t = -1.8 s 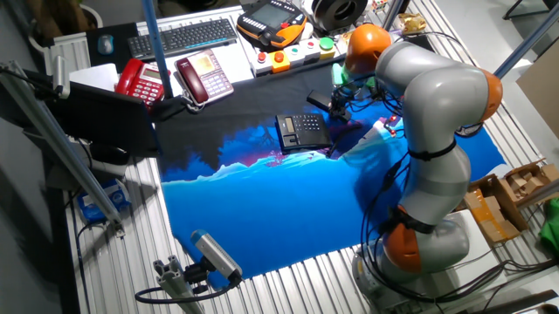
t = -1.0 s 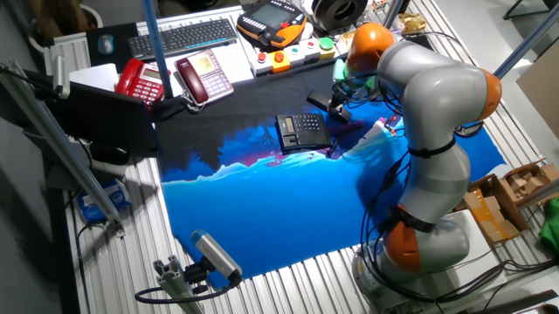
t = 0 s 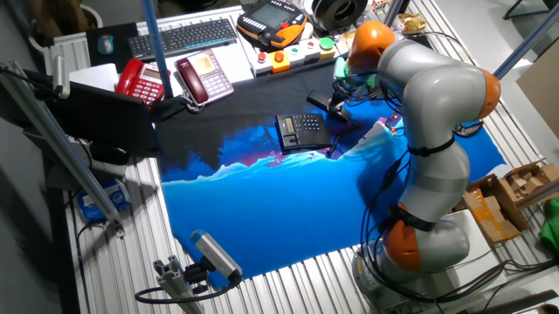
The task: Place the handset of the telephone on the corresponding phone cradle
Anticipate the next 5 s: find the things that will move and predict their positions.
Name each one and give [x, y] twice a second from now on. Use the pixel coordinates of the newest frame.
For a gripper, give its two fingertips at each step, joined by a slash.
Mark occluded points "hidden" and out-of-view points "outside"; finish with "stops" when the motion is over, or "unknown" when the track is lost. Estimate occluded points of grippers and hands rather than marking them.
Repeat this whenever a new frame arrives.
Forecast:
gripper: [329, 108]/[329, 108] [329, 108]/[329, 108] [329, 107]/[329, 107] [329, 103]/[329, 103] [329, 101]/[329, 106] [332, 95]/[328, 109] [334, 93]/[327, 109] [333, 95]/[326, 109] [334, 97]/[325, 109] stops

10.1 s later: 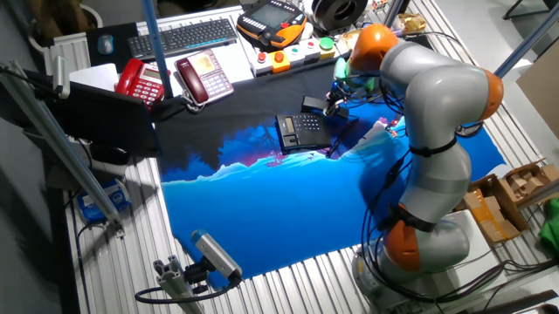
black telephone handset: [325, 107] [322, 106] [318, 112] [314, 120] [313, 123] [312, 126] [312, 127] [312, 128] [312, 128] [311, 130] [310, 132]
gripper: [327, 103]/[325, 112] [324, 101]/[323, 111] [318, 106]/[319, 116] [314, 115]/[316, 125] [313, 118]/[315, 128] [312, 120]/[315, 130] [312, 122]/[314, 132] [311, 122]/[314, 133] [312, 122]/[313, 133] [311, 124]/[313, 134] [310, 126]/[312, 136]

